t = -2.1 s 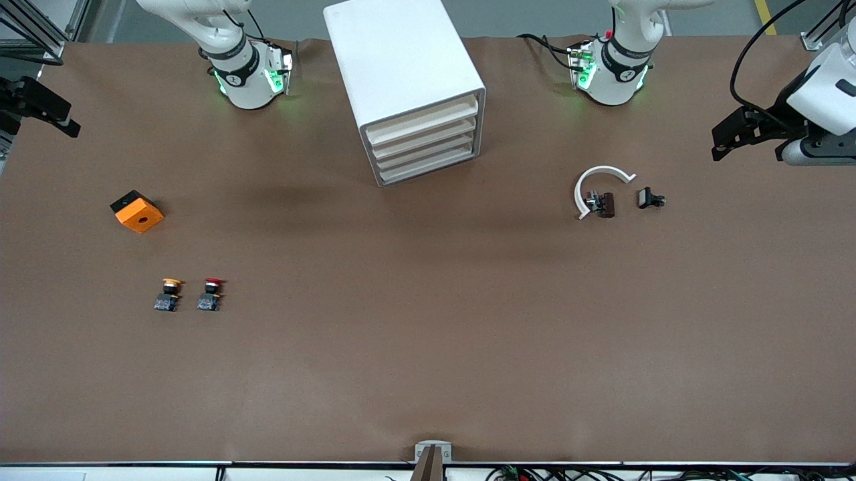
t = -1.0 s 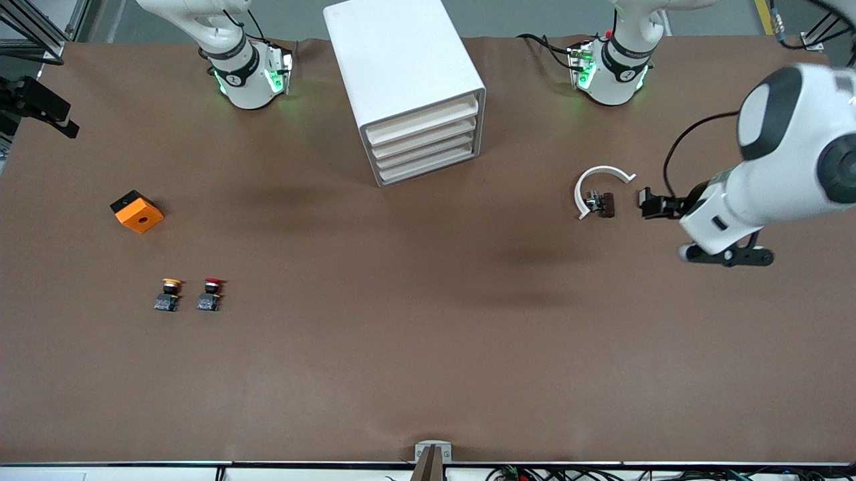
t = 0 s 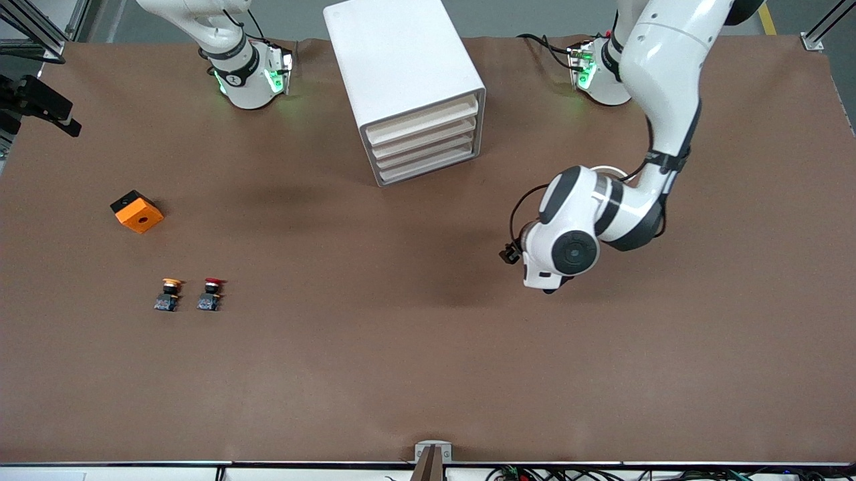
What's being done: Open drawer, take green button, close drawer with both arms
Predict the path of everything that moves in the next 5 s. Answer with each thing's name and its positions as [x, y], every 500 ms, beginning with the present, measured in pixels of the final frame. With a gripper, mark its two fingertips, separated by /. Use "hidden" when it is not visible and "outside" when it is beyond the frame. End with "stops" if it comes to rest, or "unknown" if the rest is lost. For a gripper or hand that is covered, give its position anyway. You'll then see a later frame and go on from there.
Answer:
white drawer: [421, 134] [421, 134] [421, 134] [421, 134] [421, 134] [421, 134] [421, 134] [421, 134] [421, 134] [424, 146] [431, 164]
green push button: hidden hidden hidden hidden hidden hidden hidden hidden hidden [447, 143] [455, 162]
robot's left gripper: [509, 246]/[538, 223] [461, 239]/[477, 208] [441, 220]/[440, 186] [424, 201]/[421, 168] [415, 188]/[410, 157] [412, 178]/[407, 153] [406, 166]/[404, 152] [405, 159]/[404, 152] [405, 159]/[404, 155] [410, 176]/[409, 172] [414, 203]/[413, 198]
robot's right gripper: [21, 130]/[78, 132] [43, 156]/[97, 158] [53, 175]/[105, 177] [66, 188]/[116, 190] [67, 191]/[117, 193] [68, 190]/[118, 193] [84, 189]/[134, 194] [98, 187]/[147, 195] [152, 176]/[199, 193] [186, 169]/[229, 191] [230, 163]/[269, 191]

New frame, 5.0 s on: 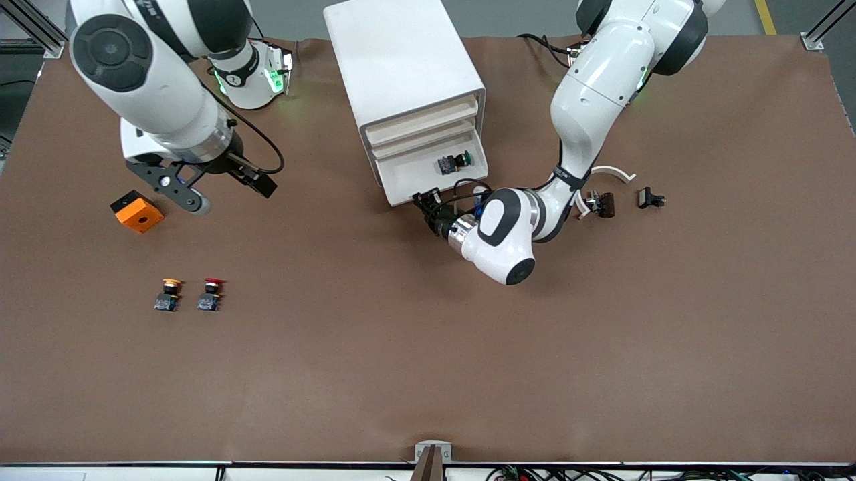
robot's left gripper: [415, 200]/[413, 195] [415, 227]/[413, 221] [441, 260]/[435, 235] [493, 279]/[492, 236] [566, 272]/[580, 227] [636, 257]/[669, 222] [667, 242]/[713, 222] [701, 219]/[752, 211] [701, 213]/[752, 211] [645, 226]/[692, 227] [637, 223]/[683, 225]
robot's right gripper: [226, 163]/[266, 191] [264, 167]/[298, 198] [330, 170]/[356, 203] [381, 162]/[401, 196] [409, 159]/[424, 194] [429, 158]/[442, 192] [437, 152]/[450, 185] stops

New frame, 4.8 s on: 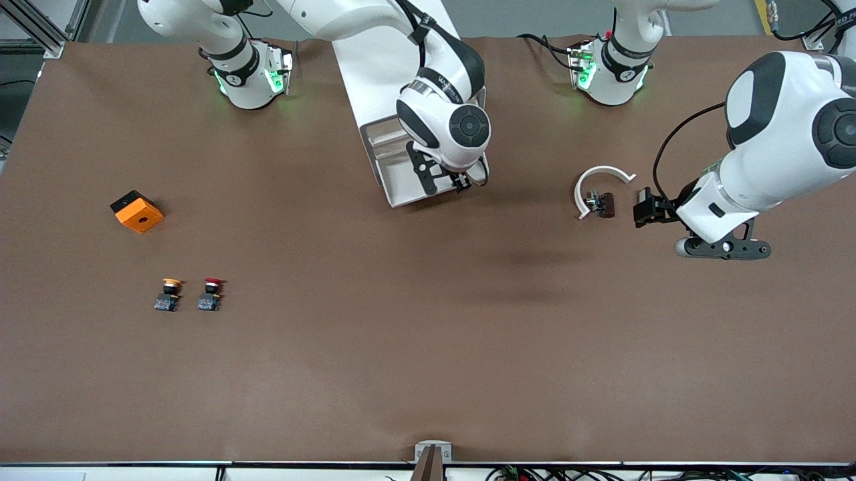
white drawer: [431, 166] [431, 166] [431, 166] [431, 166] [431, 166] [431, 166] [431, 166] [431, 166] [431, 166] [427, 153] [422, 137]
green push button: hidden hidden hidden hidden hidden hidden [397, 206] [335, 238] [282, 266] [258, 280] [243, 286]
robot's left gripper: [638, 224]/[684, 226] [633, 221]/[678, 224] [629, 223]/[673, 227] [626, 224]/[669, 228] [625, 224]/[668, 228] [618, 224]/[661, 229] [557, 236]/[598, 239] [488, 236]/[524, 229] [449, 212]/[482, 205] [429, 188]/[462, 180] [416, 169]/[447, 159]
robot's right gripper: [441, 154]/[454, 182] [440, 152]/[452, 180] [441, 155]/[451, 176] [442, 156]/[452, 176] [445, 159]/[452, 174] [443, 163]/[452, 178] [399, 197]/[413, 209] [314, 251]/[332, 258] [264, 284]/[283, 287] [241, 288]/[259, 290] [215, 295]/[233, 297]

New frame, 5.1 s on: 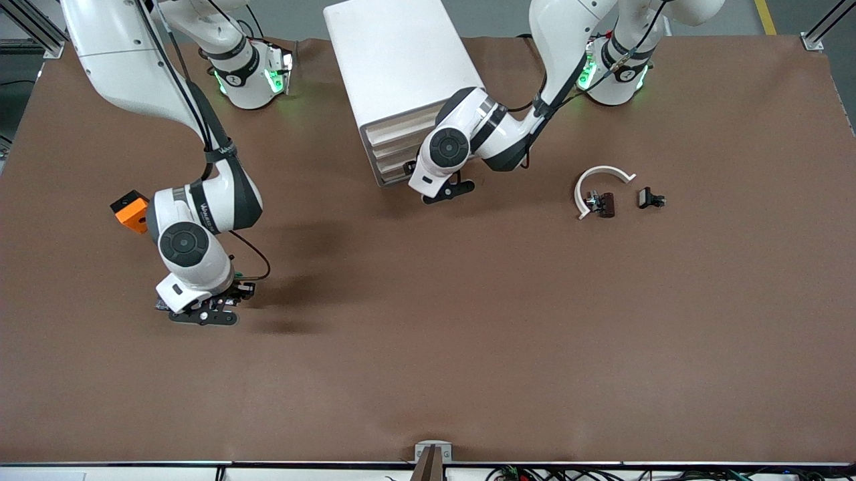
robot's left gripper: [414, 167]/[446, 157] [418, 180]/[450, 169] [493, 249]/[527, 234] [582, 265]/[621, 251] [653, 251]/[700, 240] [693, 223]/[747, 216] [731, 186]/[791, 183] [732, 161]/[792, 159] [730, 151]/[789, 149] [726, 165]/[786, 164] [718, 165]/[776, 165]
robot's right gripper: [217, 297]/[235, 299] [232, 302]/[249, 303] [236, 302]/[253, 303] [240, 302]/[257, 303] [236, 303]/[259, 304] [216, 305]/[254, 306] [168, 283]/[212, 281] [102, 237]/[151, 237] [58, 215]/[111, 216] [36, 199]/[90, 201] [24, 182]/[80, 183]

